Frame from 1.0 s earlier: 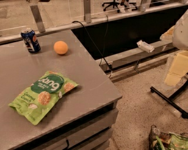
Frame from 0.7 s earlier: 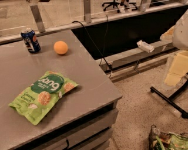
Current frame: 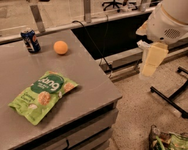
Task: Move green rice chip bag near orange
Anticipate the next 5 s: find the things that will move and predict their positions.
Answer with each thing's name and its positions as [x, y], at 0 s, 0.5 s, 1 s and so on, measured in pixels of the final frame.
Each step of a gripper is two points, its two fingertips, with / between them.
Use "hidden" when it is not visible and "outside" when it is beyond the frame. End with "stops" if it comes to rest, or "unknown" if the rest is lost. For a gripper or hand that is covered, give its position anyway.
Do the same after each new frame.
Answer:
green rice chip bag: [42, 95] [42, 95] [42, 95] [42, 95] [42, 95] [42, 96] [41, 96] [37, 98] [36, 101] [36, 101] [46, 96]
robot gripper: [144, 79]/[137, 33] [116, 78]/[107, 33] [94, 84]/[84, 40] [80, 93]/[69, 49] [75, 98]/[62, 56] [68, 99]/[59, 67] [61, 99]/[56, 78] [59, 94]/[55, 81] [58, 93]/[56, 83] [58, 93]/[56, 83] [66, 89]/[64, 80]

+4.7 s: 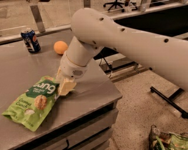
green rice chip bag: [36, 101] [50, 93] [59, 88] [67, 84] [77, 75] [88, 67] [89, 63] [87, 61] [84, 60] [80, 59] [78, 59]
robot gripper: [58, 93]/[56, 83] [70, 87]/[68, 79] [77, 83]/[76, 75] [84, 79]/[83, 70] [93, 70]/[93, 62] [103, 63]/[103, 54] [104, 59]/[104, 50] [101, 57]/[101, 49] [98, 57]/[98, 49] [95, 57]/[95, 49] [93, 57]/[93, 49]

